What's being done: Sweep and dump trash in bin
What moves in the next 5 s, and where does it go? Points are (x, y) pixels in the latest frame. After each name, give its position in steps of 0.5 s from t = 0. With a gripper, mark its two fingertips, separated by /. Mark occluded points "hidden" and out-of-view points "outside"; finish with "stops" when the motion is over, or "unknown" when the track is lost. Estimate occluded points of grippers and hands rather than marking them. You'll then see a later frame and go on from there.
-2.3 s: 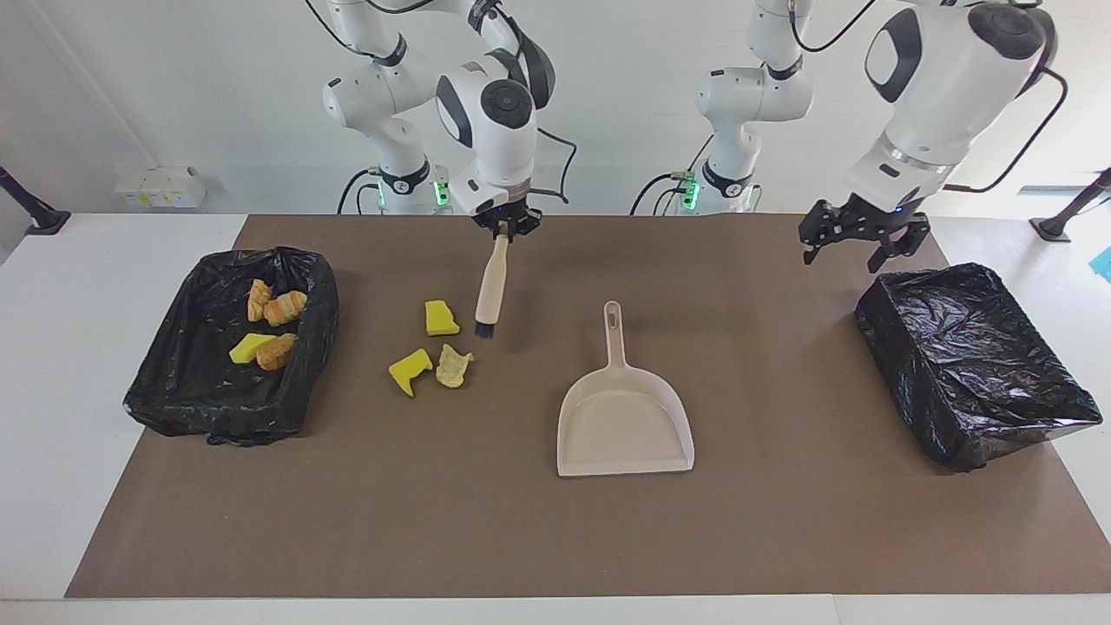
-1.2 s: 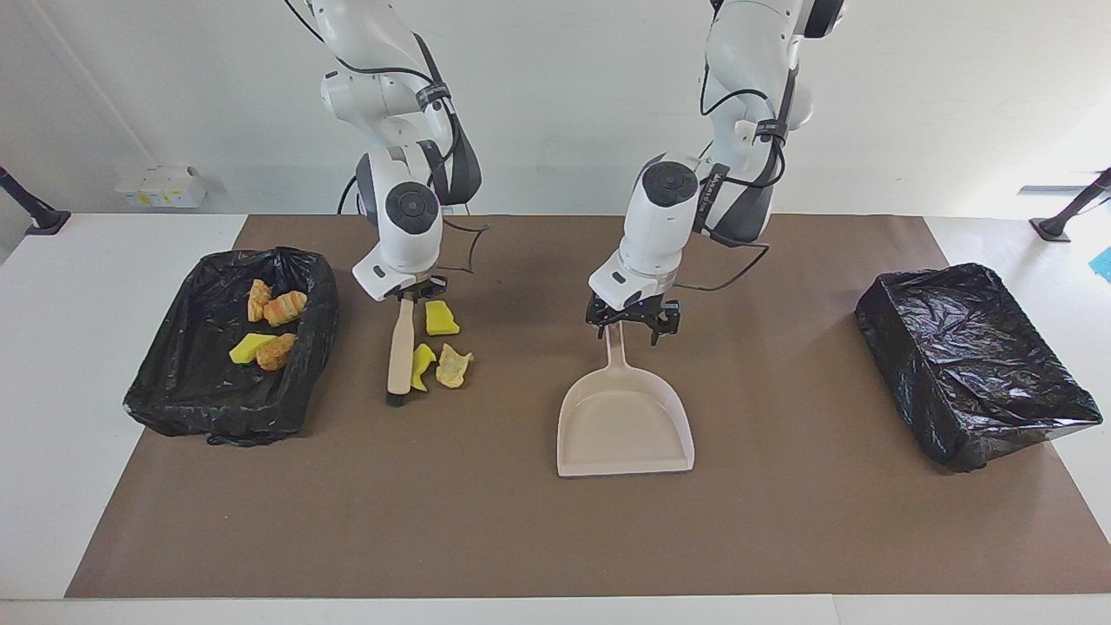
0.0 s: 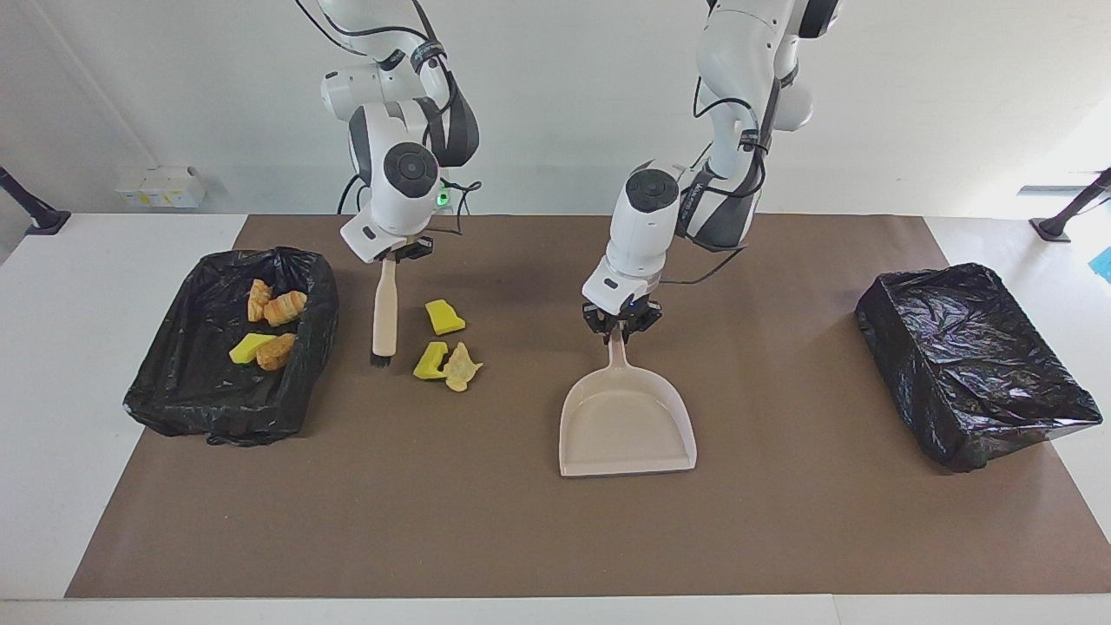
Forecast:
beige hand brush: (385, 309) (422, 311) (474, 310) (481, 304) (429, 341) (464, 359) (536, 340) (542, 307) (524, 293) (522, 300) (557, 295)
beige dustpan: (627, 411) (658, 419) (663, 408) (653, 373) (636, 342) (631, 332) (633, 334) (634, 338) (630, 330) (623, 310) (625, 310)
yellow sponge wedge: (444, 316) (459, 317) (498, 317) (528, 316) (528, 316) (528, 316) (533, 312) (537, 312) (538, 312) (555, 310) (600, 309)
notched yellow sponge piece: (431, 361) (445, 360) (485, 361) (499, 373) (493, 379) (508, 369) (564, 344) (601, 331) (614, 316) (612, 297) (622, 295)
croissant piece: (460, 368) (468, 369) (494, 378) (498, 401) (493, 411) (508, 410) (566, 388) (608, 374) (620, 359) (610, 339) (614, 338)
robot's left gripper: (606, 342)/(621, 342) (636, 349)/(652, 348) (698, 339)/(714, 345) (713, 322)/(724, 335) (701, 302)/(707, 315) (697, 298)/(703, 310) (697, 301)/(703, 313) (697, 309)/(703, 321) (705, 308)/(710, 321) (689, 287)/(692, 300) (685, 289)/(689, 301)
robot's right gripper: (383, 257)/(397, 259) (414, 269)/(427, 270) (478, 264)/(490, 263) (469, 255)/(482, 255) (395, 290)/(409, 288) (430, 323)/(443, 320) (512, 293)/(525, 290) (572, 264)/(584, 260) (478, 239)/(491, 239) (521, 258)/(533, 257) (571, 253)/(583, 251)

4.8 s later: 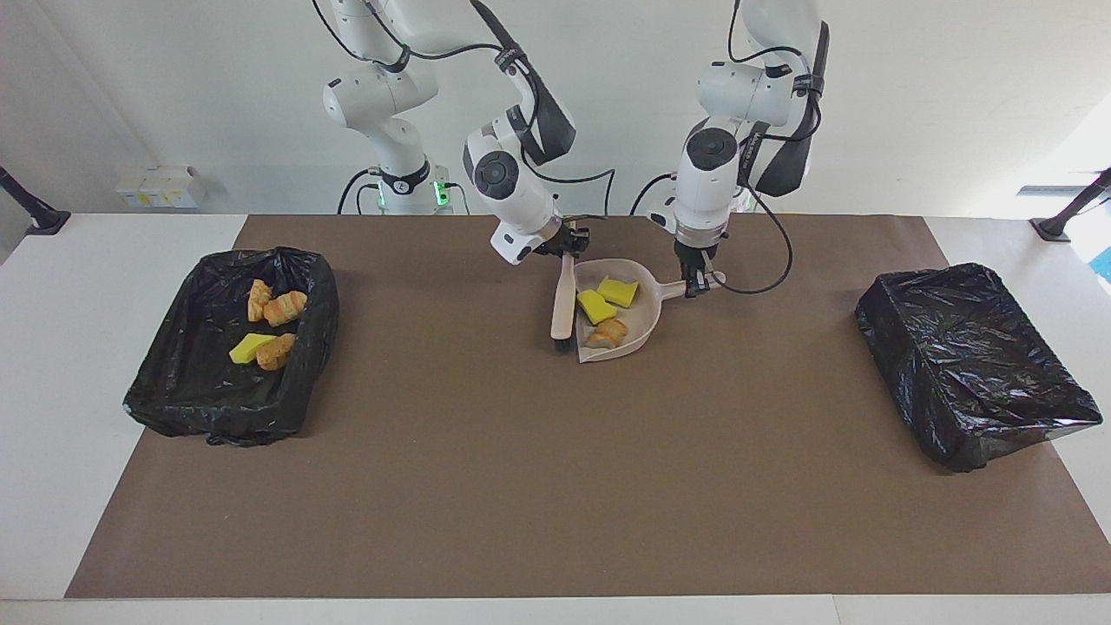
beige hand brush: (564, 299) (544, 290) (522, 268) (549, 272) (567, 277) stops
beige dustpan: (621, 306) (632, 319) (670, 324) (766, 334) (882, 322) (986, 306) (1030, 317) (1056, 311) (1074, 297) (1069, 292) (972, 309)
yellow sponge wedge: (595, 306) (607, 314) (644, 321) (736, 329) (851, 316) (949, 303) (987, 320) (976, 334) stops
notched yellow sponge piece: (618, 292) (630, 302) (667, 307) (761, 315) (875, 304) (972, 287) (1006, 299) (1001, 313) (998, 320) (1004, 325) (1007, 326)
croissant piece: (608, 333) (624, 346) (662, 355) (758, 368) (873, 356) (979, 339) (1012, 353) (994, 367) (991, 377) stops
robot's left gripper: (685, 285)/(689, 297) (697, 297)/(702, 309) (737, 302)/(743, 315) (845, 310)/(853, 325) (976, 303)/(985, 317) (1083, 269)/(1095, 283) outside outside outside outside (1069, 242)/(1082, 257)
robot's right gripper: (564, 256)/(576, 255) (544, 246)/(557, 245) (508, 216)/(522, 216) (542, 226)/(554, 226) (561, 236)/(573, 236) (557, 243)/(569, 242) (553, 244)/(576, 243) (549, 253)/(592, 251) (489, 308)/(536, 310) (373, 316)/(427, 324) (264, 237)/(323, 246)

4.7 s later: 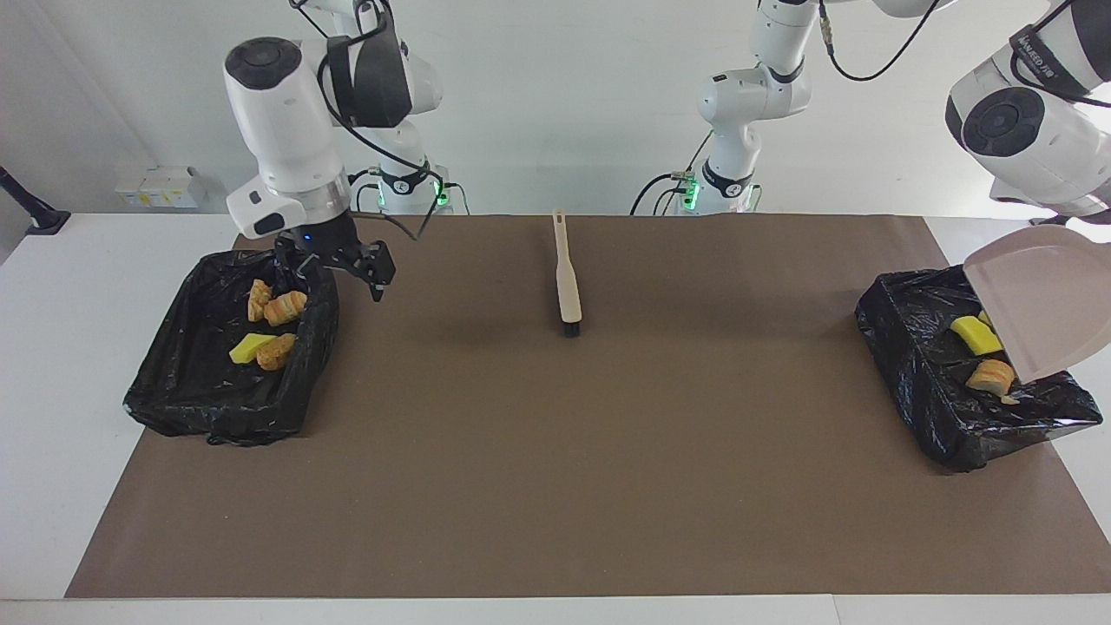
beige dustpan: (1045, 295) (904, 322) (830, 351) (744, 379) (640, 407) (583, 432) stops
robot's left gripper: outside (998, 263)/(1012, 277) (884, 276)/(901, 287) (769, 297)/(787, 304) (644, 332)/(661, 336) (571, 359)/(587, 360) (579, 355)/(626, 356) (692, 357)/(747, 359) (807, 313)/(866, 323) (827, 267)/(887, 275) (837, 241)/(899, 249)
robot's right gripper: (318, 287)/(375, 296) (233, 192)/(293, 200) (234, 196)/(296, 201) stops

